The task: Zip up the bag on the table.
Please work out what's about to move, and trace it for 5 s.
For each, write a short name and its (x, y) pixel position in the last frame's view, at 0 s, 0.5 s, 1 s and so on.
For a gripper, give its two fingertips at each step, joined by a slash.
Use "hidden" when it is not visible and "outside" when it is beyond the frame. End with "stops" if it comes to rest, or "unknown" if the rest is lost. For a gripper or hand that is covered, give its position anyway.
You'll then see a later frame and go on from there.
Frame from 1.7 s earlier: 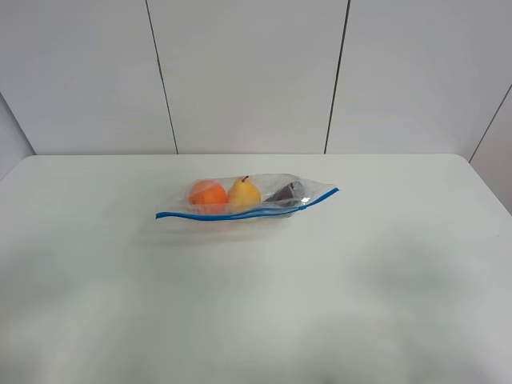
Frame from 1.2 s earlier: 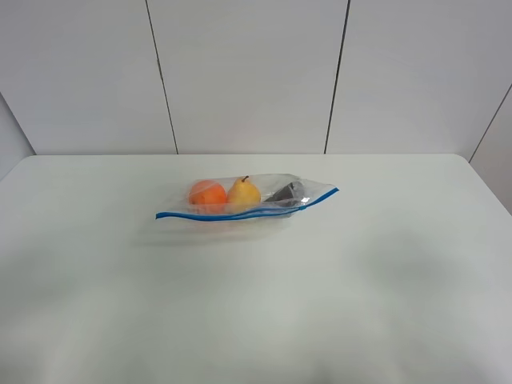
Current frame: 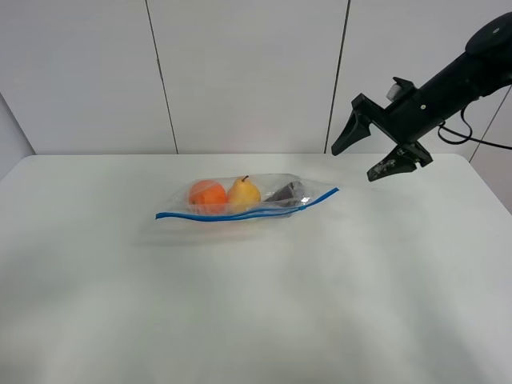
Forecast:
clear zip bag of fruit with blue zipper: (246, 198) (246, 198) (246, 198) (246, 198) (246, 198) (245, 201) (244, 201) (244, 199) (243, 200) (243, 201) (235, 201)
right gripper: (333, 154)/(369, 180) (320, 168)/(352, 191) (307, 182)/(334, 202) (307, 186)/(327, 201) (307, 190)/(322, 202) (309, 194)/(319, 201) (310, 194)/(319, 201) (309, 193)/(322, 203) (312, 195)/(322, 203) (315, 197)/(320, 200) (303, 197)/(306, 200)

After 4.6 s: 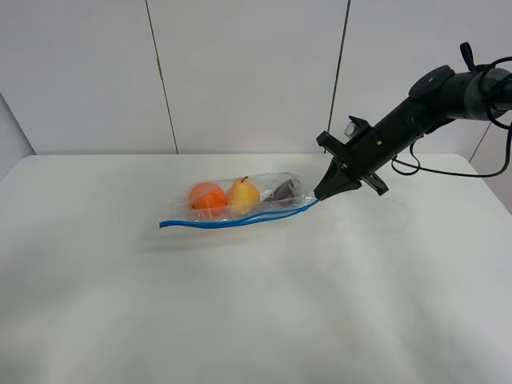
clear zip bag of fruit with blue zipper: (242, 201) (233, 201) (223, 200) (214, 200) stops
left gripper: outside outside outside outside outside outside (89, 122)/(109, 192) (200, 139)/(207, 209) (216, 171)/(222, 239) (239, 176)/(245, 234) (249, 173)/(258, 224)
right gripper: (316, 197)/(319, 200) (299, 197)/(303, 200) (283, 196)/(286, 200) (266, 196)/(269, 200) stops

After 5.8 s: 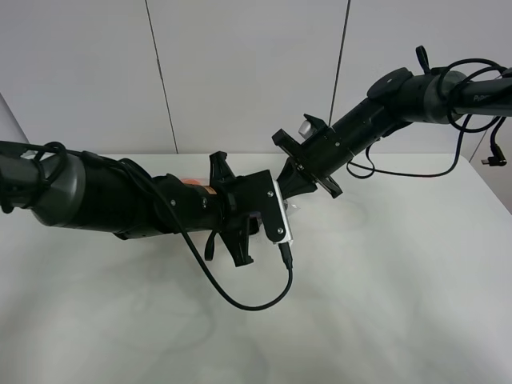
clear zip bag of fruit with blue zipper: (214, 201) (214, 201) (213, 200) (213, 199) (218, 196) (223, 194) (228, 191) (225, 189) stops
left gripper: (251, 190)/(258, 226) (254, 203)/(257, 216) (255, 206)/(256, 210) (254, 205)/(255, 208) (235, 194)/(236, 197) (216, 184)/(217, 186) (197, 173)/(198, 175) (168, 167)/(168, 169) (143, 162)/(144, 167) (111, 153)/(125, 168) (88, 147)/(120, 161)

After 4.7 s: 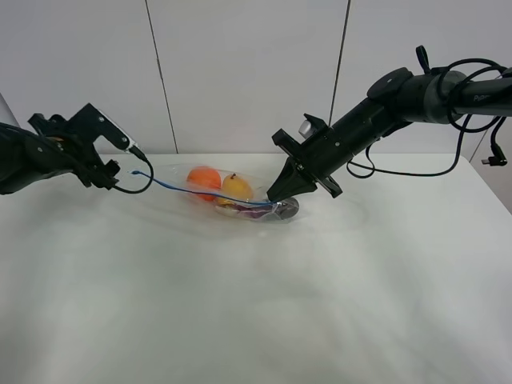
left gripper: (90, 146)/(119, 168) (86, 148)/(121, 155) (72, 162)/(114, 157) (39, 199)/(90, 193) (29, 201)/(84, 199) (5, 234)/(50, 232) (0, 330)/(7, 326) outside outside outside outside
right gripper: (268, 198)/(271, 202) (268, 198)/(271, 202) (268, 198)/(271, 202) (268, 198)/(271, 202) (268, 198)/(271, 202) (268, 198)/(271, 202) (268, 198)/(271, 202) (268, 198)/(271, 202) (268, 198)/(272, 202) (265, 192)/(290, 206) (312, 179)/(355, 187)

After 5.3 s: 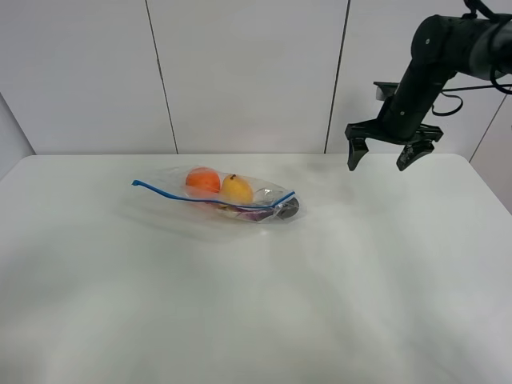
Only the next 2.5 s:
right gripper: (351, 170)/(400, 170) (380, 184)/(437, 187) (428, 237)/(488, 240) (461, 292)/(510, 294) outside outside

